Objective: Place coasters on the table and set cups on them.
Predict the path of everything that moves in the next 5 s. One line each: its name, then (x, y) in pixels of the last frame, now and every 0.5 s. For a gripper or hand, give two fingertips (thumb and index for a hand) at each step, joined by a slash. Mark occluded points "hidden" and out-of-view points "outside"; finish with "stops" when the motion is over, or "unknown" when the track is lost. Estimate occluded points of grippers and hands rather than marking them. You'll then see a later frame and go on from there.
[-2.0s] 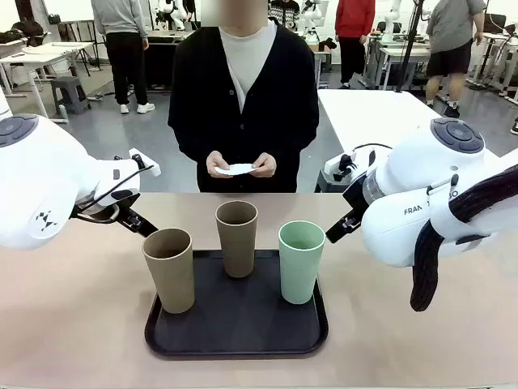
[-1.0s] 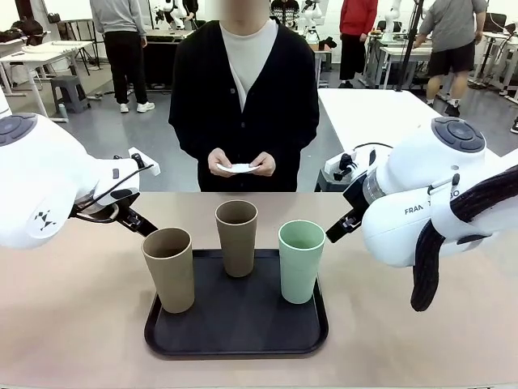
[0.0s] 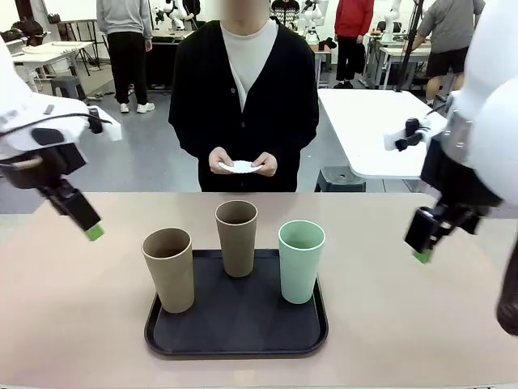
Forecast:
white paper coaster: (244, 166) (243, 166) (243, 166) (243, 166) (244, 167) (244, 168) (242, 176) (244, 201) (242, 220) stops
white paper coaster: (240, 167) (239, 167) (239, 167) (239, 167) (240, 167) (240, 168) (236, 167) (236, 148) (233, 148) (232, 151) (236, 158)
white paper coaster: (236, 168) (235, 168) (235, 168) (235, 168) (236, 168) (236, 168) (233, 167) (234, 148) (231, 148) (231, 151) (232, 158)
hand on the left: (233, 165)/(233, 173) (232, 165)/(233, 173) (231, 165)/(232, 173) (230, 165)/(231, 173) (231, 165)/(232, 173) (230, 166)/(232, 173) (225, 165)/(230, 172) (226, 146)/(238, 153) (224, 147)/(236, 153) (223, 149)/(235, 155) (226, 156)/(231, 163)
hand on the right: (252, 165)/(251, 172) (252, 165)/(251, 172) (253, 165)/(251, 171) (253, 165)/(251, 171) (255, 165)/(252, 171) (255, 165)/(252, 172) (252, 173)/(250, 179) (248, 201)/(254, 206) (249, 212)/(257, 221) (248, 201)/(258, 207) (246, 148)/(240, 163)
robot's left gripper: (99, 235)/(72, 211) (78, 237)/(48, 213) (76, 192)/(57, 203) (6, 154)/(9, 193) outside (2, 172)/outside (7, 176)/(3, 214) stops
robot's right gripper: (460, 229)/(416, 254) (499, 236)/(447, 264) (498, 207)/(470, 206) outside outside outside outside stops

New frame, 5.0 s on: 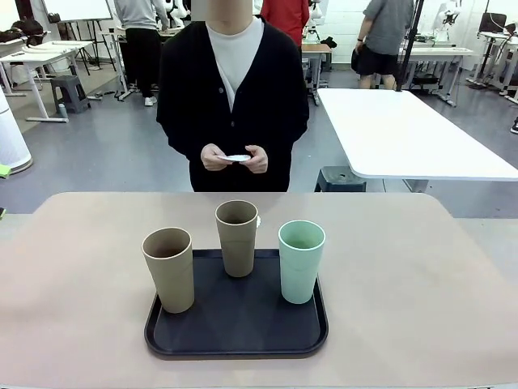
white paper coaster: (236, 158) (229, 158) (226, 159) (236, 157) (243, 156) stops
white paper coaster: (232, 158) (226, 158) (223, 159) (234, 157) (242, 156) stops
hand on the left: (226, 156)/(231, 163) (220, 157)/(226, 163) (218, 157)/(224, 163) (229, 155)/(235, 162) (236, 155)/(242, 162) (239, 157)/(243, 162) stops
hand on the right: (246, 148)/(240, 163) (237, 152)/(232, 163) (231, 156)/(227, 163) (242, 155)/(239, 162) (247, 155)/(248, 161) (249, 156)/(250, 161) stops
robot's right gripper: outside (516, 245)/outside (442, 212)/(433, 205) (421, 219)/(435, 240) (419, 223)/(437, 248) (419, 202)/(437, 235) (392, 195)/(406, 228) (380, 230)/(398, 263) (372, 235)/(386, 268) (373, 234)/(387, 266) (349, 246)/(363, 277)

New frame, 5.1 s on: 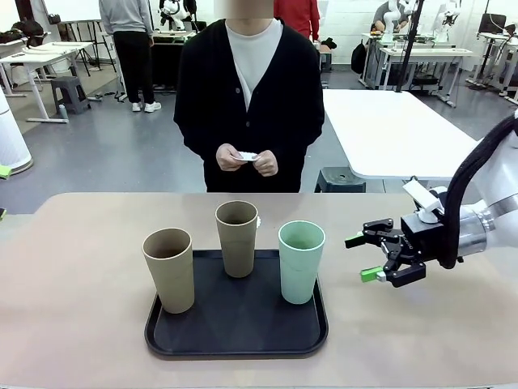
mint green cup: (301, 261) (301, 261) (301, 261) (301, 261) (301, 261) (301, 261) (300, 261) (296, 263) (296, 251) (290, 202) (286, 176)
robot's right gripper: (346, 246)/(360, 276) (334, 248)/(347, 277) (319, 251)/(330, 280) (311, 255)/(323, 283) (307, 255)/(319, 283) (297, 255)/(308, 284) (292, 257)/(304, 286) (285, 268)/(290, 279) (284, 257)/(294, 281) (281, 190)/(290, 214) (276, 179)/(284, 202)

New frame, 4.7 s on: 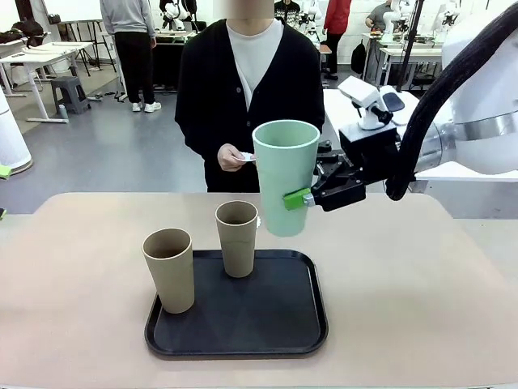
mint green cup: (286, 176) (286, 176) (280, 160) (273, 139) (260, 139) (253, 146) (251, 154) (249, 163) (246, 174) (244, 185) (244, 186)
robot's right gripper: (274, 177)/(283, 201) (276, 178)/(284, 202) (280, 160)/(288, 180) (264, 137)/(277, 150) (250, 141)/(255, 155) (248, 142)/(251, 156) (247, 148)/(251, 162) (242, 166)/(245, 179) (242, 174)/(245, 187) (240, 185)/(242, 197) (240, 185)/(242, 197)

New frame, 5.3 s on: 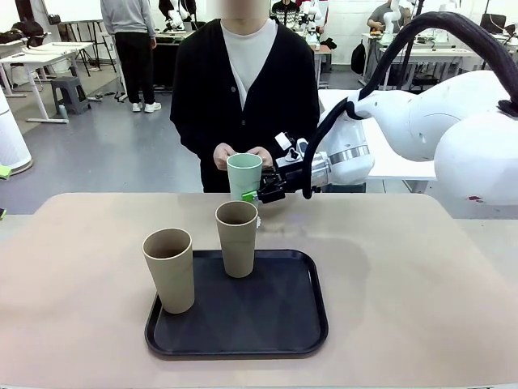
mint green cup: (244, 186) (240, 190) (240, 192) stops
robot's right gripper: (240, 185)/(242, 198) (237, 190)/(238, 202) (237, 192)/(237, 205) (238, 192)/(239, 206) (239, 192)/(240, 206) (240, 194)/(241, 208) (245, 194)/(246, 208) (254, 190)/(256, 203) (303, 176)/(297, 190) (387, 184)/(367, 200) (365, 157)/(334, 169)

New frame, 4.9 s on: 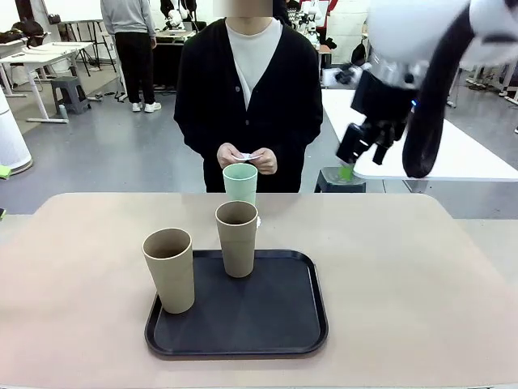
white paper coaster: (248, 156) (248, 158) (247, 160) (246, 161) (247, 161) (248, 160) (248, 160) (260, 163) (282, 172) (345, 208) (382, 229)
hand on the left: (243, 157)/(244, 163) (243, 158)/(242, 164) (241, 160)/(238, 166) (240, 160)/(237, 167) (240, 160)/(238, 167) (240, 160)/(238, 166) (241, 160)/(238, 166) (240, 160)/(238, 167) (238, 161)/(238, 168) (235, 162)/(234, 169) (233, 162)/(231, 169)
hand on the right: (251, 156)/(250, 161) (252, 156)/(250, 162) (253, 160)/(254, 165) (253, 160)/(255, 165) (256, 160)/(256, 165) (257, 159)/(256, 165) (258, 159)/(257, 165) (269, 162)/(264, 167) (290, 171)/(285, 175) (345, 207)/(356, 203) (379, 229)/(399, 220)
robot's right gripper: (376, 163)/(345, 176) (359, 153)/(330, 165) (359, 151)/(330, 163) (369, 151)/(339, 156) (469, 193)/(458, 170) (484, 205)/(489, 178) outside outside stops

